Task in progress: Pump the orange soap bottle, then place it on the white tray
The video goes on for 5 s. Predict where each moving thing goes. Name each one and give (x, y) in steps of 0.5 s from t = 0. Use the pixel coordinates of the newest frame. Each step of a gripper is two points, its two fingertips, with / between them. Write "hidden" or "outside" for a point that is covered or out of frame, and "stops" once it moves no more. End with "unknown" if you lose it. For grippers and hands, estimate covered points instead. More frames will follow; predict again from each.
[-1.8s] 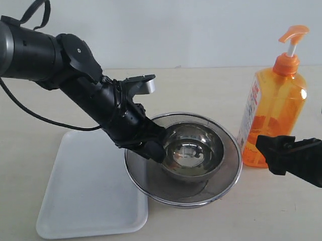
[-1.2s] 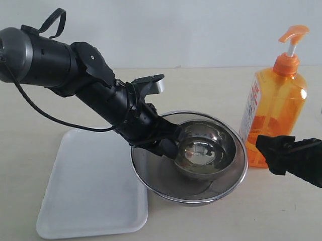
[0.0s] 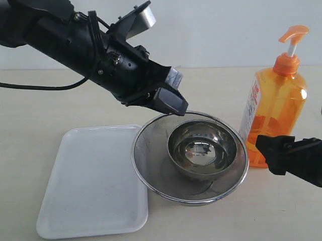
orange soap pump bottle: (273, 109) (273, 109) (273, 109) (273, 109) (273, 109) (275, 107) (285, 108) (289, 112) (276, 117) (275, 118) (275, 119)
robot's left gripper: (172, 107)/(187, 108) (172, 97)/(185, 101) (172, 92)/(185, 97) (173, 92)/(186, 96) (174, 91)/(187, 96) (174, 92)/(187, 96) (172, 93)/(185, 98) (172, 91)/(185, 96) (175, 100)/(188, 106) (175, 100)/(188, 105) (186, 91)/(199, 92)
robot's right gripper: (259, 139)/(301, 142) (259, 142)/(301, 141) (263, 134)/(307, 131) (260, 111)/(316, 109) (247, 113)/(299, 113) (237, 109)/(277, 109) (272, 109)/(309, 105) (270, 119)/(305, 106) (258, 124)/(292, 107) (259, 127)/(293, 110) (255, 128)/(289, 110)

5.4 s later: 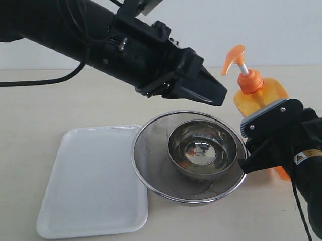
robot's left gripper: (208, 93)/(224, 95) (230, 83)/(243, 84) (245, 74)/(258, 73) (230, 83)/(242, 85) (219, 80)/(230, 81) (210, 16)/(221, 14) (226, 35)/(228, 35) (227, 52)/(229, 52) (232, 56)/(234, 56) (240, 59)/(242, 59) (244, 63)/(246, 63)

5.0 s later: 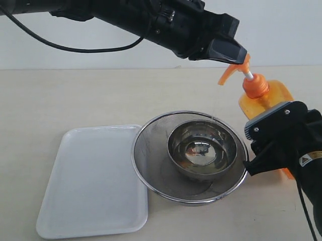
orange soap pump bottle: (279, 121) (266, 121) (265, 121) (267, 121) (270, 121) (272, 121) (273, 123) (271, 123) (265, 119) (270, 118) (282, 120)
robot's left gripper: (244, 63)/(246, 63) (258, 97)/(260, 98) (219, 40)/(221, 40) (214, 60)/(216, 60) (223, 62)/(225, 63) (226, 67)/(228, 68) (226, 71)/(228, 71) (226, 65)/(228, 66) (212, 5)/(214, 6) outside/(125, 1) outside
robot's right gripper: (254, 131)/(286, 111) (240, 130)/(269, 109) (242, 132)/(271, 110) (242, 132)/(271, 110) (244, 132)/(273, 110) (245, 132)/(275, 111) (247, 133)/(277, 111) (246, 132)/(277, 111) (243, 127)/(276, 109) (245, 122)/(281, 111) (258, 119)/(297, 116)

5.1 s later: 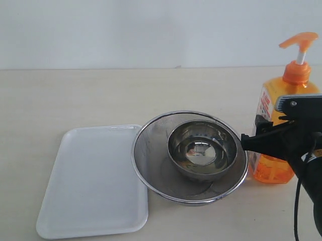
orange soap pump bottle: (284, 120) (285, 120) (283, 120) (278, 120) stops
robot's right gripper: (259, 118)/(297, 117) (260, 118)/(299, 118) (261, 118)/(299, 118) (252, 119)/(289, 116) stops

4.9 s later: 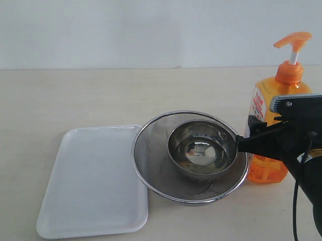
orange soap pump bottle: (277, 120) (277, 120) (277, 120) (278, 120) (279, 120) (280, 120) (281, 120) (281, 120) (283, 118) (287, 116) (291, 93)
robot's right gripper: (252, 119)/(289, 116) (252, 119)/(289, 116) (252, 119)/(289, 116) (252, 119)/(289, 116) (252, 119)/(289, 116) (253, 118)/(290, 117) (256, 118)/(293, 118) (256, 118)/(294, 118) (257, 118)/(295, 118) (261, 113)/(300, 114) (271, 88)/(312, 88)

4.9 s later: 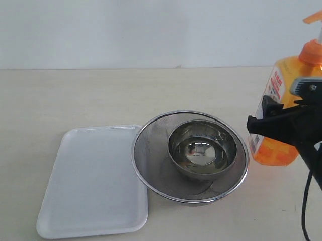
orange soap pump bottle: (292, 101) (288, 59) (261, 24) (198, 15) (105, 38) (94, 71) (83, 105) (78, 127) (81, 129) (80, 132) (80, 132)
robot's right gripper: (267, 97)/(307, 97) (277, 56)/(321, 53) outside outside (72, 23)/(117, 11) (44, 103)/(82, 85) (49, 139)/(83, 116) (55, 131)/(91, 113) (59, 131)/(95, 115) (52, 133)/(99, 112) (55, 132)/(109, 111)

